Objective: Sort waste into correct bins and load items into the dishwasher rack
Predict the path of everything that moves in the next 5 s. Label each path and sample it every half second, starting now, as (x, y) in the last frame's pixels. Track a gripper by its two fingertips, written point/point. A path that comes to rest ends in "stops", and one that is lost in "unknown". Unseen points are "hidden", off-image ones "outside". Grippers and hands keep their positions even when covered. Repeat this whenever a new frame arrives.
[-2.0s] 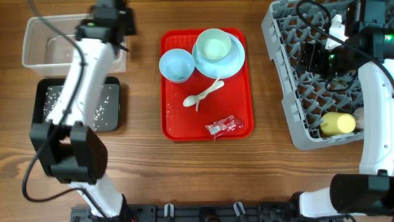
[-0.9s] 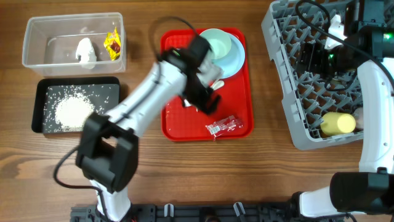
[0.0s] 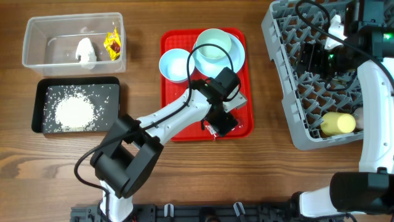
red wrapper: (224, 126) (225, 127) (217, 126) hidden hidden (102, 50) (100, 52) hidden hidden (100, 52) (100, 52)
robot's left gripper: (216, 113)/(230, 130) (222, 123)/(225, 127) (213, 123)/(213, 123) (177, 49)/(177, 49) (86, 12)/(88, 12) (76, 32)/(107, 27) (169, 53)/(193, 65) (202, 84)/(218, 97) (110, 45)/(144, 40) (83, 63)/(115, 51) (84, 64)/(116, 52)
robot's right gripper: (294, 65)/(322, 73) (294, 65)/(322, 73) (294, 65)/(322, 73) (294, 65)/(322, 72) (294, 64)/(322, 72) (294, 65)/(322, 72) (294, 63)/(322, 70) (293, 61)/(321, 68) (217, 52)/(239, 56) (197, 76)/(217, 82) (204, 87)/(219, 91)

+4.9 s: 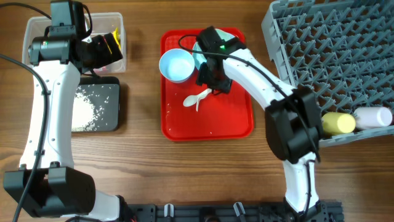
white plastic fork: (206, 93) (210, 96) (213, 99) (240, 102) (271, 105) (303, 108) hidden hidden hidden (303, 106) (303, 106)
robot's right gripper: (203, 85)/(219, 89) (210, 88)/(211, 88) (213, 92)/(213, 92) (275, 72)/(275, 72) (320, 78)/(321, 78) (310, 94)/(310, 94) (293, 97)/(324, 92) (249, 52)/(278, 51) (194, 64)/(223, 67) (193, 82)/(214, 90) (191, 91)/(210, 98)

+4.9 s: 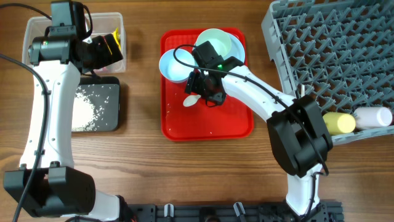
white plastic spoon: (203, 94) (203, 94) (203, 94) (203, 94) (206, 97) (216, 106) (225, 106) (230, 105) (229, 105) (225, 106) (219, 108)
robot's right gripper: (189, 90)/(210, 98) (194, 95)/(211, 102) (200, 94)/(219, 96) (189, 77)/(207, 71) (181, 94)/(198, 89) (194, 113)/(213, 110) (215, 101)/(231, 100) (221, 109)/(237, 102) (234, 110)/(236, 109) (227, 110)/(228, 110) (223, 111)/(224, 111)

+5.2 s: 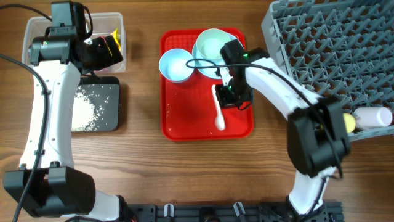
white plastic spoon: (218, 109) (214, 109) (214, 109) (216, 109) (219, 108) (227, 107) (228, 109) (229, 112) stops
robot's right gripper: (223, 107)/(224, 107) (217, 99)/(233, 98) (203, 107)/(222, 106) (212, 104)/(226, 103) (217, 102)/(230, 101) (225, 101)/(228, 101) (227, 102)/(230, 102) (232, 99)/(233, 99) (220, 91)/(238, 91) (227, 100)/(231, 100) (227, 100)/(230, 100)

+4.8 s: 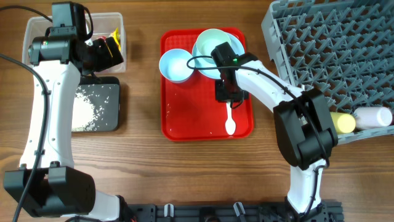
white plastic spoon: (229, 113) (232, 114) (255, 110) (300, 99) (323, 94) (309, 104) (299, 109) (297, 108) (297, 108) hidden (297, 108)
green bowl: (214, 45) (214, 45) (214, 45) (214, 45) (214, 45) (214, 45) (214, 45) (214, 45) (214, 45) (221, 40) (239, 28)
robot's right gripper: (227, 99)/(229, 99) (229, 101)/(232, 101) (255, 90)/(259, 90) (298, 77)/(302, 76) (315, 70)/(320, 70) (305, 90)/(309, 89) (293, 93)/(327, 89) (260, 37)/(291, 38) (217, 45)/(237, 48) (224, 53)/(226, 53) (240, 43)/(240, 43)

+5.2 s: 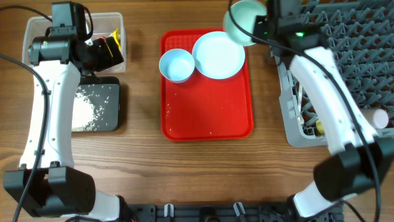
green bowl: (246, 23) (318, 7) (318, 12) (318, 17) (318, 21) (309, 26) (297, 34) (294, 35) stops
robot's right gripper: (271, 25)/(271, 25) (331, 8)/(331, 8) (321, 10)/(321, 10) (331, 14)/(331, 14) (328, 18)/(329, 18) (304, 20)/(314, 16) (283, 20)/(298, 14) (241, 34)/(261, 22) (185, 53)/(199, 50) (187, 71)/(195, 71) (190, 76)/(192, 76)

